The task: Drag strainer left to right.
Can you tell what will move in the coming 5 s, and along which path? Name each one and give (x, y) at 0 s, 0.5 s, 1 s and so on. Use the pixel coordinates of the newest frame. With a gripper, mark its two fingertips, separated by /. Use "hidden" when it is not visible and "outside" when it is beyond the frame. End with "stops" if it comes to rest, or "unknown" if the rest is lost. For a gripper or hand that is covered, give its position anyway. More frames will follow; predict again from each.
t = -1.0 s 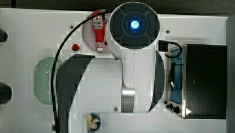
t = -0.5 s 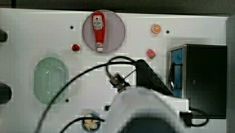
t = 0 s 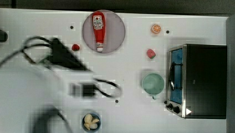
green oval strainer: (51, 80) (51, 80) (51, 80) (51, 80) (53, 83) (58, 82) (69, 80) (83, 81) (98, 81) (109, 80) (120, 79)
gripper: (90, 87)/(69, 65) (52, 96)/(41, 80) (50, 89)/(46, 72) (56, 85)/(56, 69) (65, 92)/(64, 78) (68, 86)/(68, 71) (81, 87)/(82, 72) (94, 86)/(95, 72) (108, 86)/(108, 71) (121, 85)/(123, 70) (130, 84)/(131, 70)

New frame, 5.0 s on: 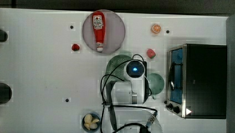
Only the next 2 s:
gripper: (131, 85)/(131, 70) (134, 85)/(133, 70) (138, 77)/(131, 59) (139, 75)/(126, 50) (141, 83)/(127, 60)

